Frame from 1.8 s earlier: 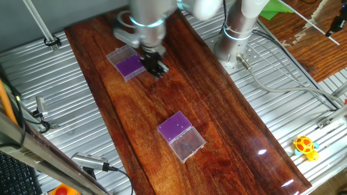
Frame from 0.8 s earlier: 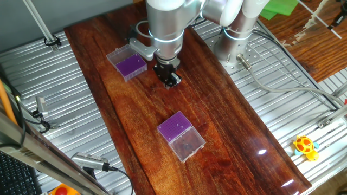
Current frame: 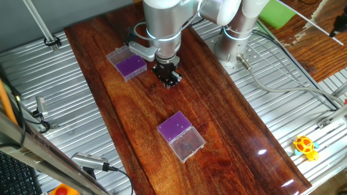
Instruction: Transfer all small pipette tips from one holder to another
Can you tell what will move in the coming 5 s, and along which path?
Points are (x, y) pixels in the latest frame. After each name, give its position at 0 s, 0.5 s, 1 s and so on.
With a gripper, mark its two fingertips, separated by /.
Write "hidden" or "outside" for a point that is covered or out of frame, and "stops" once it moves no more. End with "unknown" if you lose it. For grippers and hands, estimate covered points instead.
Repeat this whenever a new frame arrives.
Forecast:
small clear pipette tip: (166, 87) (176, 97) (182, 108) (186, 115) (186, 118) (187, 120) (187, 122) stops
gripper: (168, 86)/(167, 86) (177, 94)/(176, 94) (185, 108)/(184, 108) (187, 114)/(187, 114) (188, 117)/(187, 116) (188, 120)/(187, 120) (188, 121)/(188, 121) stops

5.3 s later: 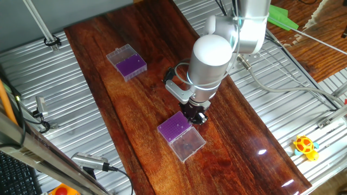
gripper: (190, 122)/(190, 121) (190, 122)/(190, 121) (190, 122)/(190, 121) (190, 123)/(189, 123) (191, 124)/(188, 122) (186, 114)/(186, 114) (185, 101)/(185, 101) (184, 101)/(184, 101) (184, 102)/(184, 102) (175, 87)/(175, 87) (165, 75)/(165, 75)

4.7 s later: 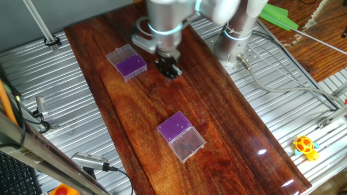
gripper: (169, 81)/(169, 81) (165, 74)/(165, 74) (162, 72)/(162, 72) (147, 61)/(147, 61) (144, 58)/(141, 56) (145, 59)/(142, 57) (141, 57)/(137, 55) (138, 57)/(134, 55) (139, 59)/(136, 57) stops

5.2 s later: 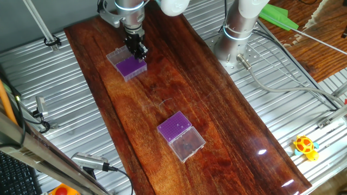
small clear pipette tip: (139, 61) (139, 61) (139, 60) (139, 55) (143, 62) (144, 64) (145, 67) (155, 79) (160, 85) (167, 94) (173, 103)
gripper: (140, 61)/(137, 59) (140, 62)/(137, 60) (138, 61)/(138, 60) (138, 55)/(137, 54) (142, 62)/(142, 61) (143, 64)/(143, 63) (144, 65)/(144, 65) (157, 80)/(156, 79) (158, 82)/(158, 82) (171, 95)/(171, 95) (174, 101)/(174, 101)

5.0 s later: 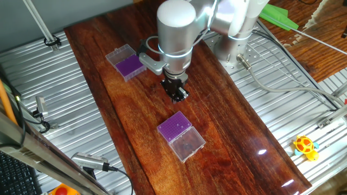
small clear pipette tip: (173, 103) (176, 107) (175, 107) (176, 108) (177, 110) stops
gripper: (174, 101)/(174, 101) (176, 106)/(176, 105) (176, 106)/(176, 105) (176, 106)/(176, 105) (178, 109)/(177, 108) stops

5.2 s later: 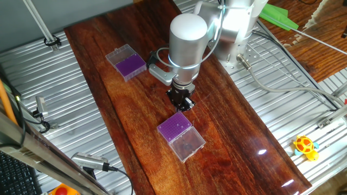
gripper: (179, 111)/(179, 111) (180, 110)/(180, 110) (181, 110)/(180, 110) (180, 110)/(180, 110) (180, 110)/(180, 110) (180, 111)/(180, 110) (180, 111)/(179, 111) (180, 112)/(179, 112) (181, 113)/(178, 111) (178, 106)/(174, 104) (176, 93)/(175, 93)

